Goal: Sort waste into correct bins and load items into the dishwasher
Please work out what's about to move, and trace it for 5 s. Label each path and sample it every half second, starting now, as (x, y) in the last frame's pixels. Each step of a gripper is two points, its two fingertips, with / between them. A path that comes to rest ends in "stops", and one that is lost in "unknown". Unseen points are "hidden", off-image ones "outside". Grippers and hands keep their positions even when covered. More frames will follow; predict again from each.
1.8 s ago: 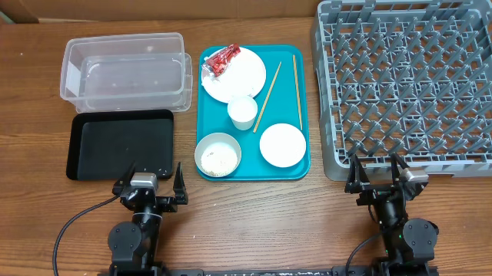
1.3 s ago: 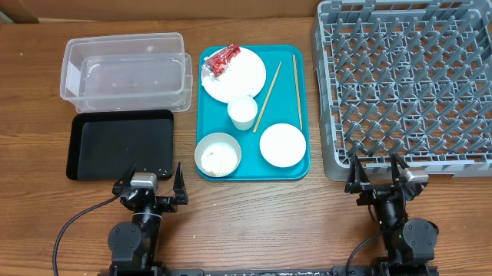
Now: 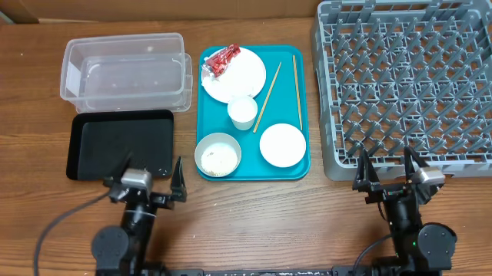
red wrapper: (221, 59) (221, 59) (221, 59) (225, 57) hidden hidden hidden hidden (133, 80) (116, 83) (112, 84)
crumpled white napkin: (229, 77) (229, 77) (229, 77) (229, 77) (231, 78) (234, 70) (236, 50) (177, 45) (163, 75) (158, 76) (158, 76)
robot's left gripper: (134, 151)/(179, 157) (136, 88)/(182, 98) (178, 28)/(215, 45) (202, 47)/(228, 66) (208, 61)/(233, 79) (218, 78)/(228, 84) (223, 63)/(223, 63) (152, 39)/(152, 39) (138, 70)/(166, 64) (126, 36)/(162, 31) (166, 72)/(201, 71)
robot's right gripper: (363, 150)/(404, 146) (370, 122)/(416, 121) (362, 94)/(406, 95) (344, 106)/(383, 108) (343, 111)/(382, 113) (343, 111)/(382, 113) (343, 112)/(382, 114) stops

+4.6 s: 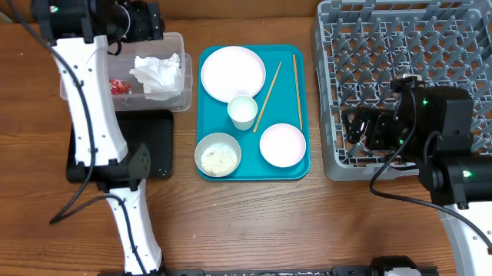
grey bowl: (218, 155) (218, 155) (218, 155) (217, 155) (216, 154) (196, 135) (165, 128) (134, 125) (130, 125) (127, 124) (140, 127)
white rice: (218, 159) (218, 159) (218, 159) (218, 159) (216, 159) (196, 140) (165, 142) (132, 150) (123, 155) stops
robot's left gripper: (130, 31)/(165, 27) (181, 89)/(213, 88) (234, 138)/(252, 142) (233, 160)/(242, 162) (236, 162)/(236, 162) (225, 134)/(225, 134) (167, 124)/(167, 124) (130, 122)/(130, 122) (122, 117)/(122, 117) (125, 118)/(125, 118) (138, 110)/(138, 110)

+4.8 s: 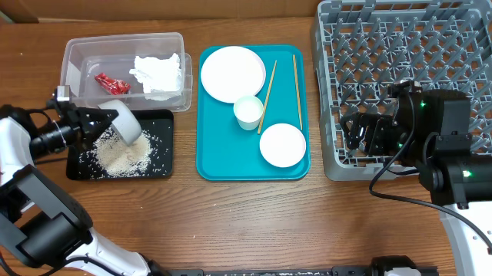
grey bowl: (121, 122) (168, 134) (215, 146) (230, 147) stops
white cup: (248, 113) (248, 113) (248, 113) (248, 113) (248, 113) (250, 102) (251, 89) (254, 84) (261, 86) (273, 84) (286, 79)
robot's left gripper: (118, 113)/(118, 113) (204, 125)/(204, 125) (234, 145)/(236, 146) (231, 139)/(240, 142) (234, 102)/(248, 107) (235, 113)/(236, 113) (240, 90)/(240, 90) (249, 89)/(249, 89) (255, 89)/(255, 89) (265, 92)/(265, 91) (261, 91)/(265, 84)
robot's right gripper: (342, 121)/(380, 124) (342, 120)/(380, 123) (342, 119)/(380, 122) (342, 119)/(380, 122) (342, 119)/(380, 122) (342, 119)/(380, 122) (323, 90)/(352, 88) (294, 86)/(305, 80) (270, 97)/(279, 85) (266, 95)/(272, 86) (271, 90)/(278, 83)

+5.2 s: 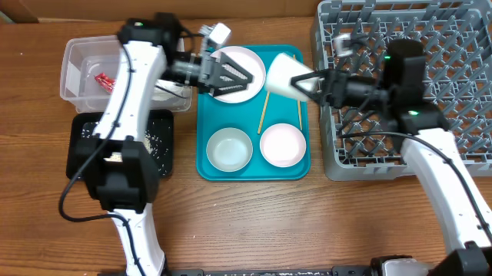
white cup: (290, 77) (346, 99) (363, 133) (358, 144) (356, 147) (355, 149) stops
small pink bowl: (282, 145) (282, 145) (282, 145) (282, 145) (282, 145) (282, 145) (282, 145) (282, 145) (282, 144) (284, 132) (312, 64)
robot's left gripper: (247, 84)/(252, 77) (200, 85)/(210, 79) (188, 71)/(209, 71) (191, 71)/(216, 74) (184, 50)/(212, 55) (160, 45)/(199, 48) stops
robot's right gripper: (292, 82)/(300, 81) (351, 96)/(371, 108) (357, 129)/(381, 140) (346, 135)/(375, 146) (342, 114)/(369, 125) (284, 118)/(310, 121) (296, 150)/(314, 153) (297, 146)/(309, 147) (303, 146)/(307, 147) (306, 145)/(306, 145) (362, 51)/(362, 51)

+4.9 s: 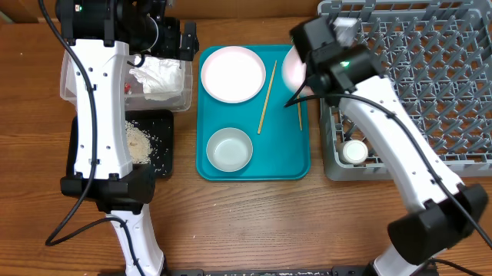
grey bowl: (229, 150) (229, 150) (229, 150) (229, 150) (229, 150) (229, 150) (229, 150) (230, 147) (241, 136) (287, 114) (364, 88)
small pink bowl: (303, 71) (369, 23) (383, 17) (365, 35) (355, 46) (341, 63) stops
robot's right gripper: (346, 63)/(347, 63) (425, 3)/(425, 3) (386, 23)/(386, 23) (373, 34)/(373, 34) (349, 40)/(356, 37) (318, 60)/(337, 52) (248, 88)/(265, 84) (248, 148)/(258, 149) (254, 147)/(254, 147) (354, 73)/(354, 73) (413, 80)/(413, 80)

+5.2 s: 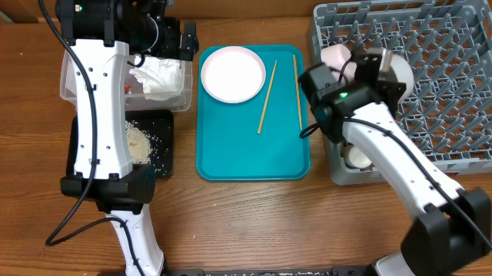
grey bowl: (394, 77) (380, 90) (367, 105) (354, 120) stops
pale pink plate: (233, 74) (233, 74) (233, 74) (233, 74) (233, 74) (233, 74) (233, 78) (238, 83) (285, 41) (391, 29) (398, 37)
robot's right gripper: (404, 90)/(404, 90) (388, 99)/(388, 99) (382, 102)/(383, 102) (327, 96)/(356, 98) (257, 57)/(280, 66) (257, 84)/(267, 91) (256, 94)/(262, 98) (264, 100)/(264, 100) (338, 33)/(338, 33) (440, 19)/(440, 19) (434, 19)/(434, 19)

